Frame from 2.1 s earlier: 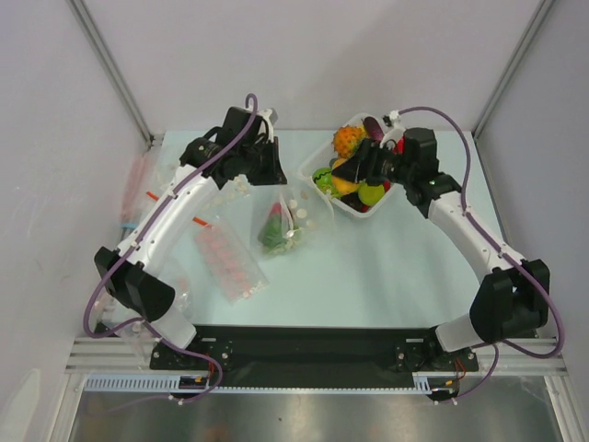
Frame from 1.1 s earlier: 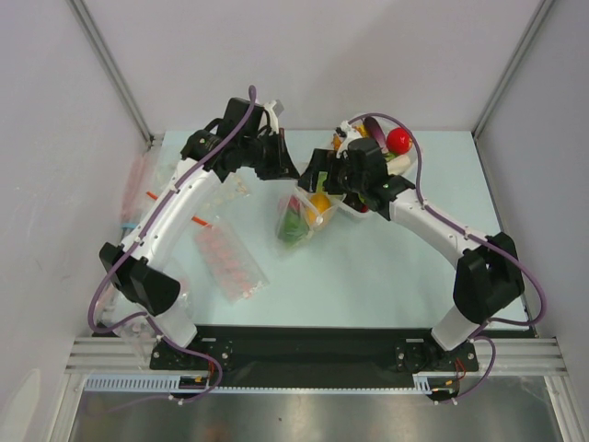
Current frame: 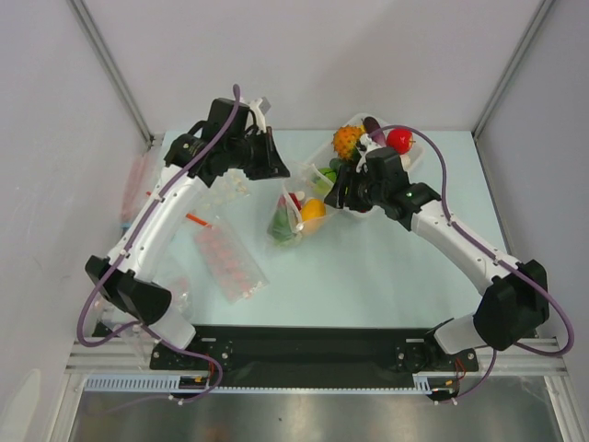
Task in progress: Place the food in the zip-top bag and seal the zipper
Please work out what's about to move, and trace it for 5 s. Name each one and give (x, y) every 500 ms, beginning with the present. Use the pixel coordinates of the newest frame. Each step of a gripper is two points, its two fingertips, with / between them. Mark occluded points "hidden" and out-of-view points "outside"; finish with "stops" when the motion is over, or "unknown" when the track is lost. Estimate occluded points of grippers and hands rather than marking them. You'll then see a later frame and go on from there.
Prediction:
clear dotted zip-top bag: (301, 208) (308, 208) (302, 211) (273, 220) (274, 230) (274, 230) (276, 229) (280, 225) (282, 223) stops
orange-yellow mango: (313, 215) (307, 214) (302, 220) (282, 224) (283, 237) (283, 237) (284, 236) (288, 233) stops
dark green cucumber: (349, 171) (349, 171) (349, 171) (349, 171) (349, 171) (349, 171) (349, 171) (349, 171) (355, 150) (337, 188) (315, 206)
green bell pepper: (283, 226) (317, 235) (306, 232) (250, 238) (250, 247) (250, 247) (252, 246) (257, 242) (259, 241) stops
pinkish-red fruit: (291, 202) hidden (296, 208) (255, 213) (261, 224) (261, 224) (263, 223) (268, 219) (270, 218) stops
robot's left gripper: (288, 174)/(288, 174) (281, 195)/(281, 195) (276, 190)/(276, 190) (274, 194)/(274, 194) (275, 194)/(275, 194) (273, 195)/(273, 195) (272, 195)/(272, 195) (274, 190)/(274, 190) stops
robot's right gripper: (326, 200)/(341, 201) (318, 191)/(318, 191) (327, 182)/(327, 182) (330, 184)/(350, 185) (354, 184)/(374, 188) (351, 175)/(372, 181) (348, 168)/(365, 177) (351, 165)/(359, 170) (362, 151)/(371, 155) (353, 194)/(361, 194) (330, 206)/(337, 206)

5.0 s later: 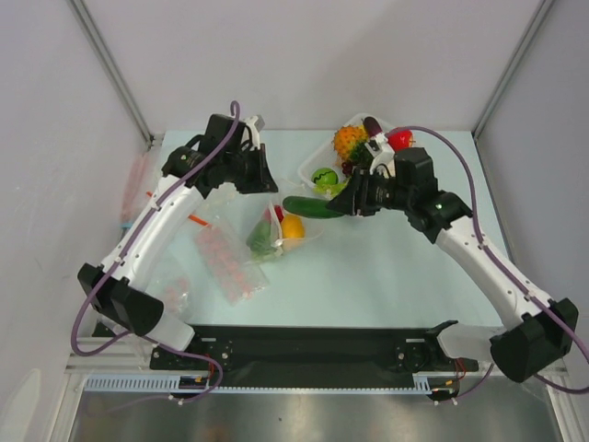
clear dotted zip-top bag: (283, 221) (303, 221) (298, 215) (281, 206) (282, 221) (281, 219) (282, 215) (286, 214) (297, 219) (308, 223) (318, 220)
orange-yellow mango: (292, 231) (312, 218) (309, 208) (291, 213) (291, 234) (290, 233) (290, 230) (294, 227) (308, 231) (320, 236) (329, 235)
dark green cucumber: (313, 207) (305, 209) (292, 216) (276, 206) (279, 222) (278, 219) (280, 213) (284, 207) (297, 213) (311, 218) (316, 215)
light green pear: hidden (371, 192) (371, 192) (371, 192) (371, 192) (371, 193) (371, 187) (370, 169) (345, 194) (347, 207) (366, 208)
green bell pepper: (262, 239) (288, 239) (286, 232) (260, 221) (260, 230) (260, 229) (260, 227) (263, 228) (276, 234) (290, 239) (297, 241)
pinkish-red fruit: (273, 215) (289, 214) (289, 218) hidden (286, 220) (285, 218) (283, 215) hidden hidden hidden hidden
robot's left gripper: (277, 189)/(277, 189) (298, 191)/(298, 191) (289, 182)/(289, 182) (271, 183)/(271, 183) (272, 198)/(272, 198) (273, 196)/(273, 196) (278, 184)/(278, 184) (285, 185)/(285, 185) (299, 186)/(299, 186) (314, 188)/(314, 188) (318, 186)/(318, 186)
robot's right gripper: (328, 205)/(336, 205) (314, 193)/(324, 192) (312, 186)/(337, 183) (355, 171)/(382, 175) (354, 182)/(383, 183) (356, 192)/(384, 188) (359, 193)/(381, 189) (355, 172)/(378, 169) (322, 194)/(342, 183) (326, 203)/(346, 191) (352, 201)/(376, 190)

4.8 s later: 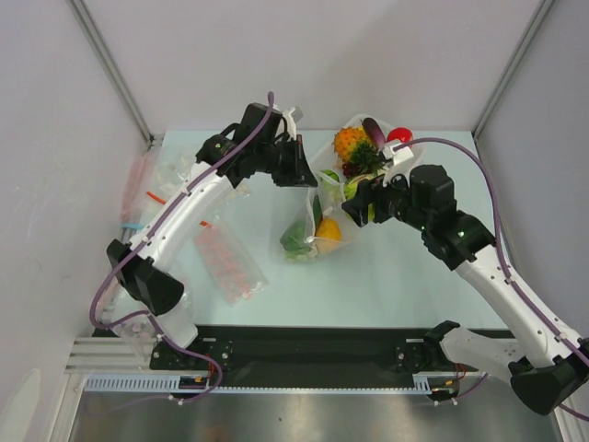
clear dotted zip-top bag: (318, 219) (320, 221) (320, 222) (320, 223) (320, 220) (326, 213) (324, 210) (325, 210) (344, 211) (336, 218) (331, 216)
orange-yellow mango: (328, 235) (331, 234) (331, 233) (335, 235) (333, 230) (336, 223) (333, 221) (333, 218) (348, 203) (342, 211) (337, 213)
dark green cucumber: (316, 215) (318, 215) (317, 214) (318, 218) (310, 222) (316, 215) (312, 212) (313, 212) (338, 237) (321, 226) (318, 224)
light green pear: (364, 208) (372, 207) (358, 206) (344, 217) (344, 223) (350, 213) (347, 212) (344, 211) (338, 216) (335, 228) (333, 232)
green bell pepper: (296, 240) (299, 242) (300, 242) (302, 245) (298, 241) (305, 237) (300, 232) (303, 232) (356, 249) (339, 255) (328, 253)
robot's left gripper: (317, 184)/(317, 184) (319, 187)/(319, 187) (318, 188)/(318, 188) (321, 188)/(321, 188) (322, 187)/(322, 187) (326, 175)/(326, 175) (326, 173)/(326, 173) (324, 174)/(324, 174) (316, 200)/(316, 200) (312, 207)/(312, 207) (321, 203)/(321, 203)
robot's right gripper: (345, 203)/(367, 192) (351, 201)/(373, 190) (338, 201)/(358, 189) (323, 215)/(344, 204) (337, 206)/(363, 197) (365, 211)/(379, 210) (369, 213)/(380, 213) (366, 212)/(366, 212) (353, 180)/(353, 180) (355, 199)/(355, 199) (350, 207)/(350, 207)

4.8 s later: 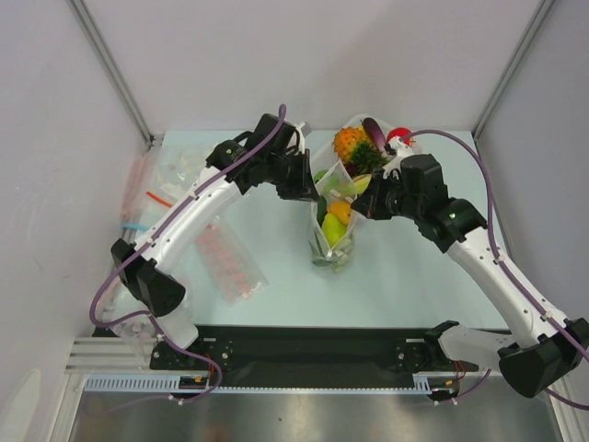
clear dotted zip-top bag: (333, 216) (327, 216) (322, 214) (319, 209) (317, 207) (316, 207) (314, 206) (314, 205) (313, 206) (312, 209) (310, 215)
orange-yellow mango: (340, 213) (333, 212) (323, 209) (311, 204) (308, 200) stops
dark green cucumber: (320, 221) (313, 229) (307, 233) (303, 230) (303, 226) (302, 224) (300, 223) (300, 222) (300, 223) (298, 225) (297, 227)
light green pear: (334, 229) (331, 237) (330, 235) (331, 222) (329, 214) (328, 214) (326, 213) (326, 213) (326, 213) stops
green bell pepper: (330, 253) (323, 253) (318, 249) (320, 242) (323, 236) (322, 236) (321, 235) (320, 235) (320, 235) stops
robot's left gripper: (319, 200)/(319, 200) (326, 208)/(326, 208) (321, 210)/(321, 210) (317, 204)/(317, 204) (310, 196)/(310, 196) (309, 192)/(309, 192) (306, 191)/(306, 191) (307, 190)/(307, 189) (293, 187)/(315, 176) (294, 166)/(324, 155) (318, 163)/(341, 179)
robot's right gripper: (353, 205)/(353, 205) (344, 207)/(344, 207) (329, 198)/(329, 198) (318, 175)/(327, 174) (340, 185)/(359, 181) (349, 217)/(364, 210) (351, 205)/(357, 202) (353, 203)/(355, 202) (349, 207)/(349, 207) stops

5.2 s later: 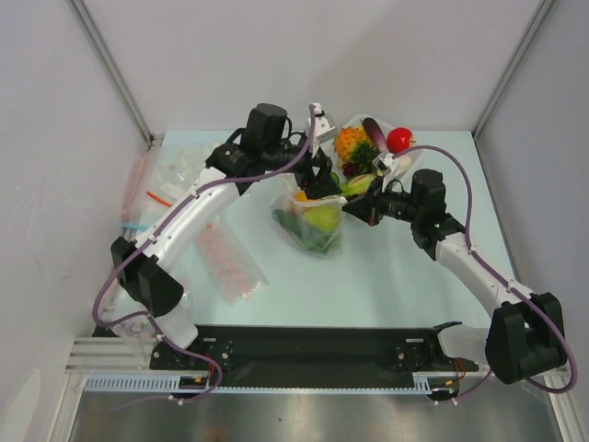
clear dotted zip-top bag: (309, 217) (308, 220) (308, 221) (308, 221) (311, 221) (313, 221) (311, 220) (316, 224) (317, 224) (319, 221) (328, 219)
orange-yellow mango: (306, 203) (306, 204) (306, 205) (306, 205) (308, 206) (309, 207) (309, 205) (314, 213) stops
dark green cucumber: (296, 228) (296, 228) (296, 228) (296, 228) (301, 230) (303, 230) (302, 231) (310, 240) (311, 240) (318, 239) (325, 237)
light green pear: (321, 217) (320, 219) (320, 219) (320, 219) (325, 218) (326, 218) (326, 219) (330, 223) (331, 224) (336, 218) (340, 215)
green bell pepper: (318, 240) (318, 242) (318, 242) (318, 242) (324, 242) (326, 242) (325, 242) (331, 248) (333, 248) (338, 243) (344, 243)
pinkish-red fruit: (291, 234) (291, 235) (291, 235) (291, 235) (295, 236) (297, 235) (295, 232) (303, 240) (305, 242) (309, 243) (312, 246)
robot's left gripper: (333, 167)/(343, 192) (346, 185)/(346, 199) (344, 190)/(344, 204) (342, 199)/(342, 205) (343, 204)/(343, 204) (343, 200)/(343, 200) (347, 200)/(347, 201) (349, 202)/(349, 202) (349, 202)/(349, 202) (344, 196)/(344, 196) (309, 195)/(309, 195)
robot's right gripper: (342, 207)/(342, 207) (339, 209)/(339, 209) (340, 210)/(340, 210) (340, 209)/(340, 209) (347, 206)/(347, 206) (348, 203)/(351, 200) (342, 208)/(347, 202) (343, 206)/(343, 206) (347, 206)/(347, 206) (354, 197)/(354, 197) (367, 189)/(367, 189)

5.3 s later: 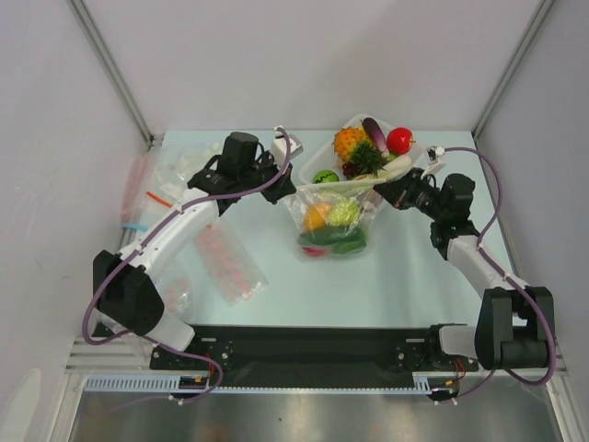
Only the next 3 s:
robot's left gripper: (294, 189)/(294, 189) (292, 186)/(292, 186) (275, 154)/(299, 169) (235, 174)/(266, 175) (211, 235)/(236, 228) (215, 252)/(238, 245) unknown
robot's right gripper: (376, 185)/(376, 185) (388, 184)/(388, 184) (395, 165)/(413, 174) (410, 160)/(429, 179) (413, 207)/(434, 224) (408, 235)/(430, 252) unknown

